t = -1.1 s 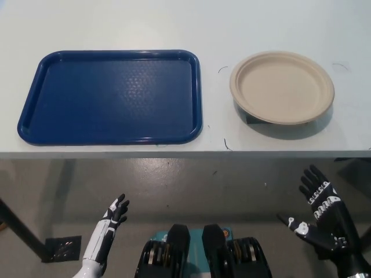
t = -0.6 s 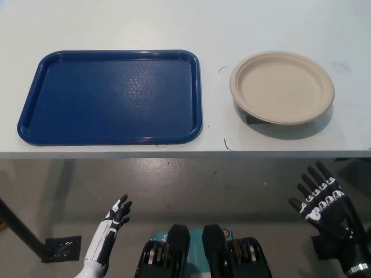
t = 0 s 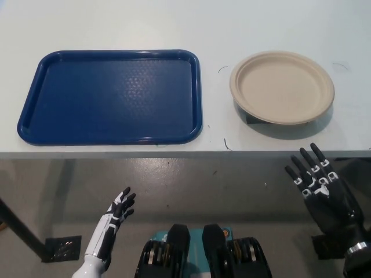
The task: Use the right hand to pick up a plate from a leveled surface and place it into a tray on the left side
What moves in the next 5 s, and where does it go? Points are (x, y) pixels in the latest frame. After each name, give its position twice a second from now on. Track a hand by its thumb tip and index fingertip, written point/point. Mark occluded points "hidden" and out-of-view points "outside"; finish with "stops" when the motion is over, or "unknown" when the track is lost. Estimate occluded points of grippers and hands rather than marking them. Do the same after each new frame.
beige paper plate: (282, 87) (282, 87) (282, 87) (282, 87) (282, 87) (282, 87) (282, 87) (282, 87) (283, 85) (289, 83) (304, 86)
left robot hand: (120, 204)/(129, 188) (108, 195)/(122, 178) (106, 193)/(121, 175) (106, 193)/(122, 176) stops
right robot hand: (305, 173)/(312, 144) (305, 153)/(300, 128) (306, 144)/(296, 124) (304, 151)/(294, 135) (301, 148)/(291, 134) (297, 137)/(289, 127) (293, 127)/(288, 122) (290, 118)/(285, 118) (289, 109)/(284, 113) (295, 104)/(292, 110) (309, 111)/(309, 114)

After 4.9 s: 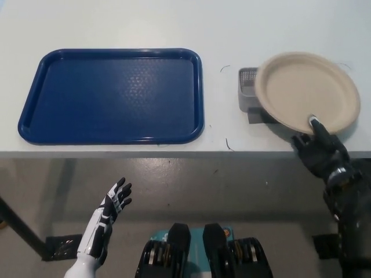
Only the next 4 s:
beige paper plate: (307, 93) (292, 55) (205, 44) (154, 60) (147, 66) (146, 61) (155, 70) (156, 83) (157, 84)
left robot hand: (108, 196)/(123, 178) (109, 195)/(125, 178) (114, 196)/(129, 180) (117, 197)/(134, 181) (118, 197)/(135, 182) (125, 200)/(136, 182) (141, 207)/(136, 185) (139, 207)/(137, 185) (132, 202)/(137, 184)
right robot hand: (311, 117)/(311, 119) (298, 86)/(301, 93) (215, 69)/(221, 72) (156, 78)/(166, 73) (136, 90)/(147, 78) (133, 85)/(142, 69) (159, 118)/(166, 91) (183, 194)/(186, 151) (203, 246)/(198, 189)

